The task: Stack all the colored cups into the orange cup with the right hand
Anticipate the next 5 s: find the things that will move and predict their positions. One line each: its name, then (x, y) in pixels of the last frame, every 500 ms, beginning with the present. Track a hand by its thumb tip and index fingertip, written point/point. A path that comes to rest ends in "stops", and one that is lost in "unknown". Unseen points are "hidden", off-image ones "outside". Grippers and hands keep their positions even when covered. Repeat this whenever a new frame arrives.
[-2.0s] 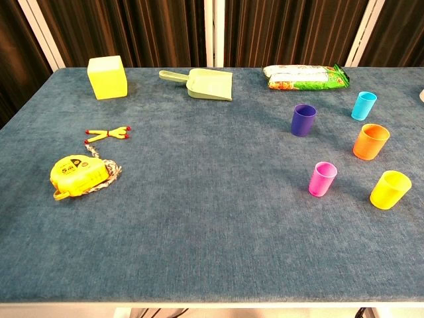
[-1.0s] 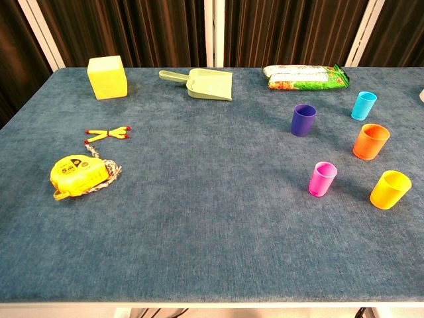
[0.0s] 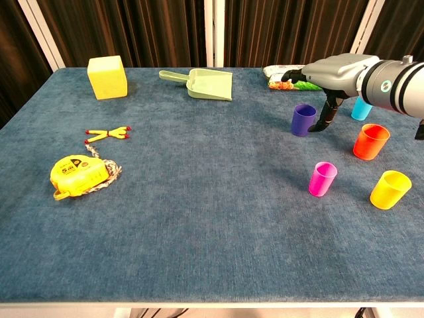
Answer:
dark purple cup: (303, 120) (303, 120) (306, 117) (311, 108) (392, 93) (388, 114) (372, 140) stops
right robot hand: (309, 130)/(283, 80) (305, 132)/(285, 97) (305, 125)/(294, 107) (309, 116)/(301, 99) (391, 101)/(378, 84) (388, 121)/(374, 105) (386, 128)/(363, 108) (397, 99)/(374, 73) (416, 132)/(405, 105) (423, 174)/(405, 143) (416, 200)/(385, 167)

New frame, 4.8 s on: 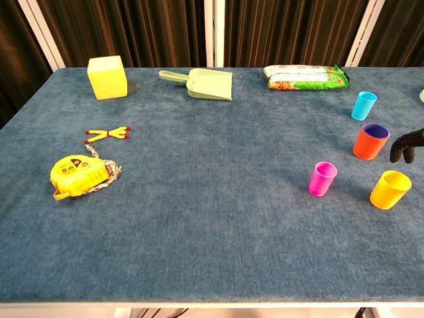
yellow cup: (390, 189) (390, 189) (397, 143) (389, 118) (383, 118) (375, 134) (372, 138) stops
light blue cup: (364, 106) (364, 106) (364, 106) (364, 106) (364, 106) (364, 106) (364, 106) (364, 106) (364, 107) (362, 97) (380, 101)
right robot hand: (423, 195)/(393, 161) (404, 207)/(372, 175) (406, 155)/(386, 130) (395, 126)/(382, 106) (388, 125)/(376, 108) (393, 125)/(366, 78) (404, 102)/(380, 49) (378, 112)/(360, 76) (366, 117)/(359, 97) (362, 107)/(356, 90) (380, 111)/(371, 95)

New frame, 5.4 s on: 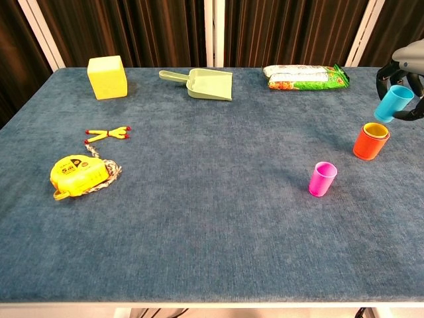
light blue cup: (394, 103) (386, 115) (378, 129) (372, 138) hidden hidden hidden hidden hidden (372, 138) (372, 138)
pink cup: (323, 179) (323, 179) (323, 179) (323, 179) (323, 179) (323, 179) (323, 178) (327, 166) (351, 130) (382, 100) (384, 113)
right robot hand: (394, 115)/(383, 99) (388, 125)/(376, 111) (383, 127)/(369, 110) (363, 140)/(342, 116) (341, 176)/(311, 146) (332, 191)/(302, 162) (325, 191)/(307, 169) (328, 176)/(317, 159) (351, 140)/(342, 123) (380, 110)/(373, 94) (382, 122)/(375, 107)

